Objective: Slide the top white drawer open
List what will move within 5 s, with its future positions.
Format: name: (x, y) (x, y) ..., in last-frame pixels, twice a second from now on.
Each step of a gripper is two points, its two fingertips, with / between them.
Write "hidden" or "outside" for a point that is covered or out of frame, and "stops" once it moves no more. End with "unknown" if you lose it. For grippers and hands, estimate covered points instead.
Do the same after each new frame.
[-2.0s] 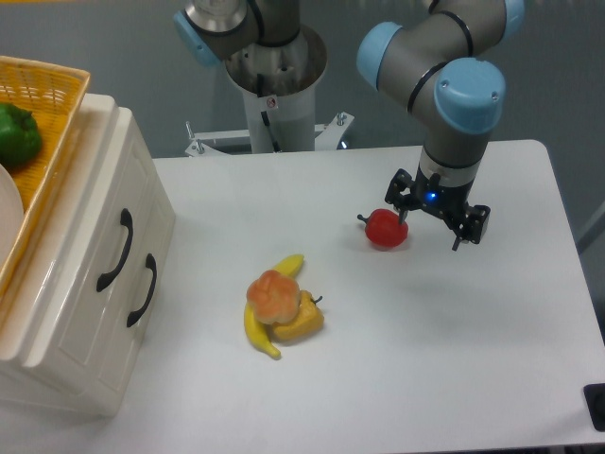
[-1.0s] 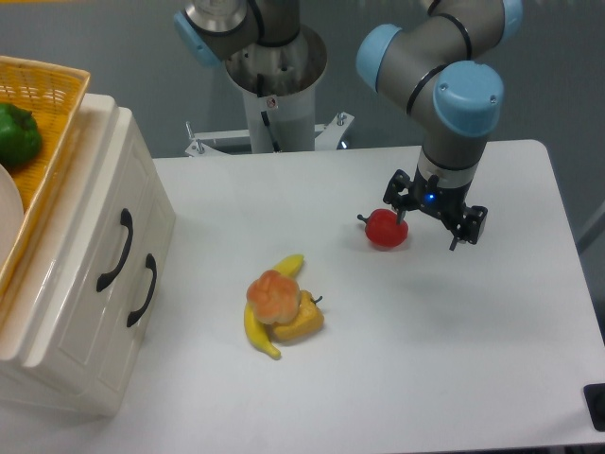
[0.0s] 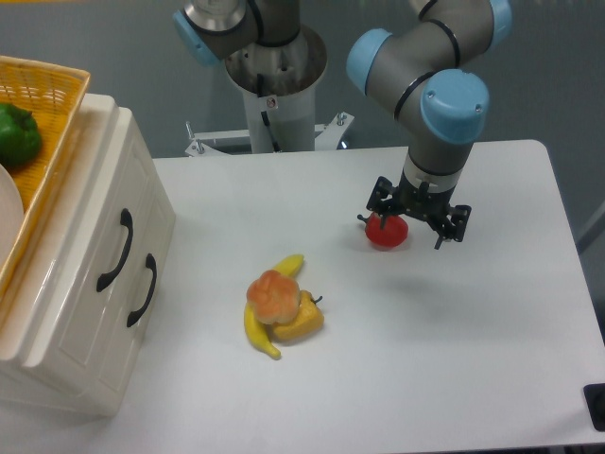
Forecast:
gripper: (435, 242)/(384, 224) (417, 249)/(364, 237) (388, 256)/(334, 249) (349, 253)/(296, 246) (301, 260)/(247, 252) (260, 264)/(206, 252) (230, 262)/(175, 251) (210, 260)/(154, 250) (202, 262)/(145, 250) (192, 261)/(134, 248) (185, 262)/(127, 248)

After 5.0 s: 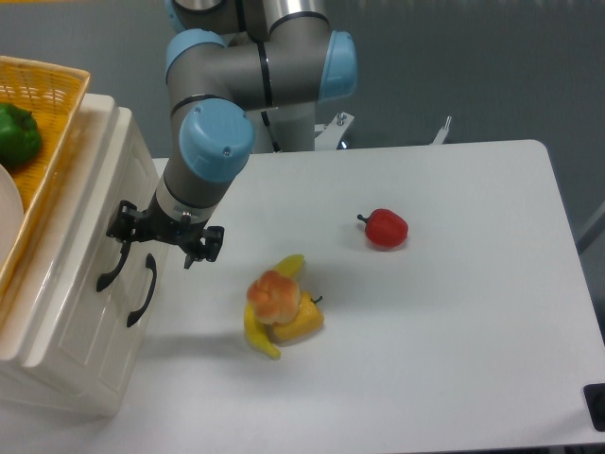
white drawer with black handle: (91, 249) (91, 249) (91, 249) (91, 249) (91, 249) (91, 249) (94, 249) (98, 250) (105, 252) (112, 254) (121, 255)
gripper: (185, 262)/(127, 248) (182, 261)/(124, 247) (182, 261)/(125, 247) (180, 261)/(123, 247) (178, 262)/(121, 247) (181, 263)/(125, 249) (184, 265)/(128, 251) (191, 267)/(135, 254) (205, 268)/(149, 257) (222, 271)/(166, 261) (243, 273)/(187, 265)

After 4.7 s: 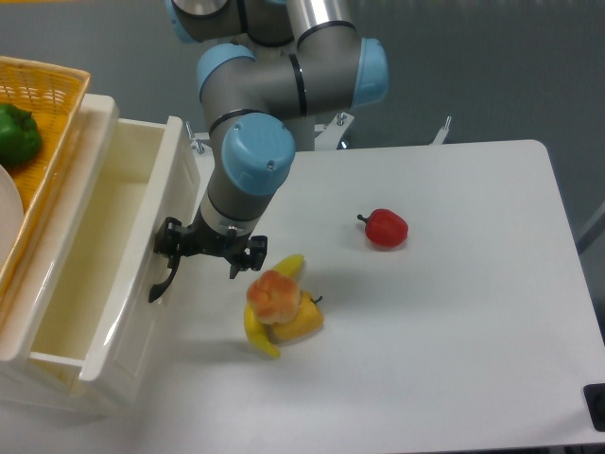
white drawer with black handle: (116, 254) (125, 256) (134, 258) (142, 259) (147, 259) (149, 259) (146, 260) stops
gripper: (230, 272)/(174, 262) (252, 274)/(196, 267) (274, 278)/(219, 271) (292, 277)/(237, 270) (303, 276)/(248, 271) (305, 276)/(251, 271) (298, 278)/(244, 272) (292, 279)/(238, 272) (306, 279)/(252, 273) (345, 272)/(290, 263) (364, 272)/(310, 257)

